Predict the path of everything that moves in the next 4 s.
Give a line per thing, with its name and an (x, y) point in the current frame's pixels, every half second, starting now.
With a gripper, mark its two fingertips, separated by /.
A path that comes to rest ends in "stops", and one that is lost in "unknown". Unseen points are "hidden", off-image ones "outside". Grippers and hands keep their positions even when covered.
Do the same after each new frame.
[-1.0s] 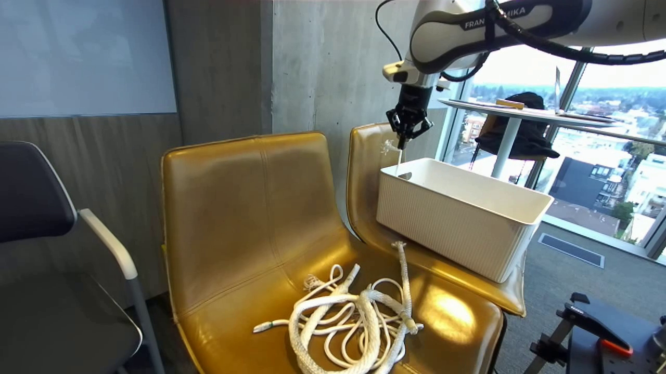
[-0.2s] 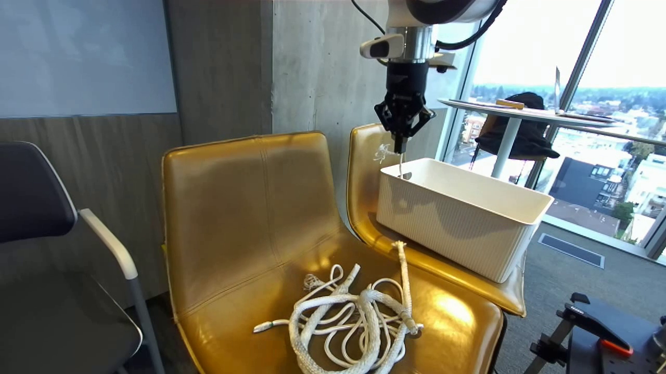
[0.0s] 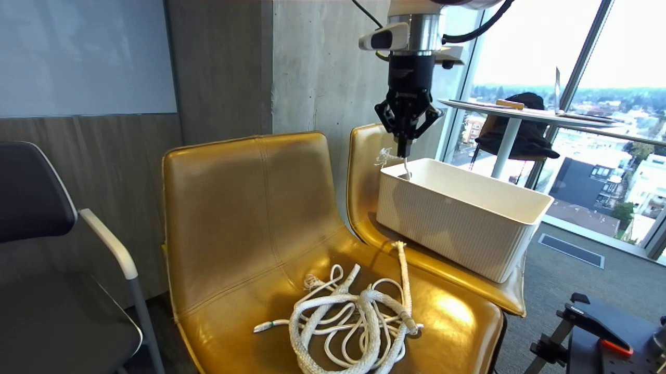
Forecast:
thin white frayed rope: (401, 163) (414, 207) (450, 288) (416, 290) (393, 304) (373, 320) (356, 335) stops
black robot gripper: (400, 157)/(407, 158) (433, 183)/(441, 184) (487, 279)/(501, 282) (441, 270)/(451, 272) (417, 246)/(437, 252) (397, 218)/(431, 229) (381, 194)/(425, 210) stops

